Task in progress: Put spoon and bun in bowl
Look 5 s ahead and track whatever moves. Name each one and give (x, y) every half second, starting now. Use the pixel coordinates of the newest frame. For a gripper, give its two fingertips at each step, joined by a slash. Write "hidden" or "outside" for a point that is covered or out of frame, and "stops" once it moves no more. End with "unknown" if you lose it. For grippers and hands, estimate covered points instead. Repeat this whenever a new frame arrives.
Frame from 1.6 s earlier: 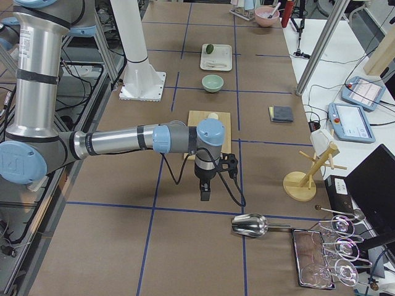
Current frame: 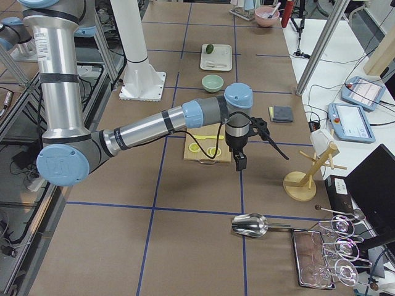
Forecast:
left gripper: outside outside outside (223, 53)/(223, 51) (221, 61)/(221, 59) (220, 65)/(220, 64) (219, 65)/(219, 64) (220, 65)/(220, 63) (221, 65)/(221, 63) (222, 64)/(222, 62) (221, 69)/(221, 67)

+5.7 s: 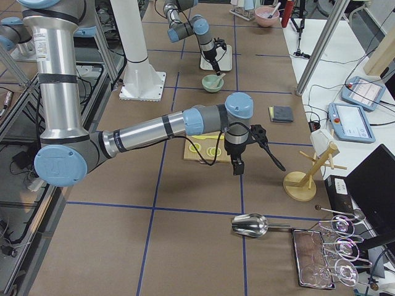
white bun: hidden hidden (212, 117) (212, 117) (212, 117) (212, 117) (212, 116) (215, 101) (218, 86) (216, 84) (214, 85)
left gripper: (219, 76)/(219, 74) (226, 50)/(226, 48) (235, 19)/(235, 17) outside outside outside outside outside outside outside outside
right gripper: (238, 175)/(238, 172) (237, 159)/(236, 155) (231, 133)/(230, 130) (225, 129)/(224, 125) (220, 124)/(219, 121) (215, 121)/(215, 117) (215, 119)/(214, 116) (217, 103)/(216, 100) (219, 87)/(218, 84) (222, 85)/(222, 82) (226, 86)/(226, 83)

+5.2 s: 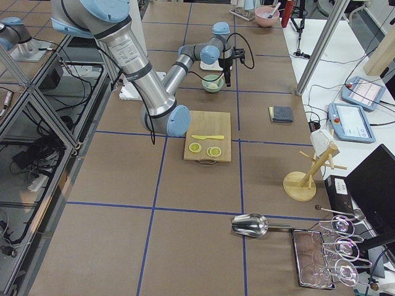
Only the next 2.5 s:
right gripper: (228, 86)/(228, 83) (234, 128)/(233, 125) (240, 170)/(239, 166) (243, 205)/(242, 202) (235, 208)/(234, 205) (233, 209)/(233, 205)

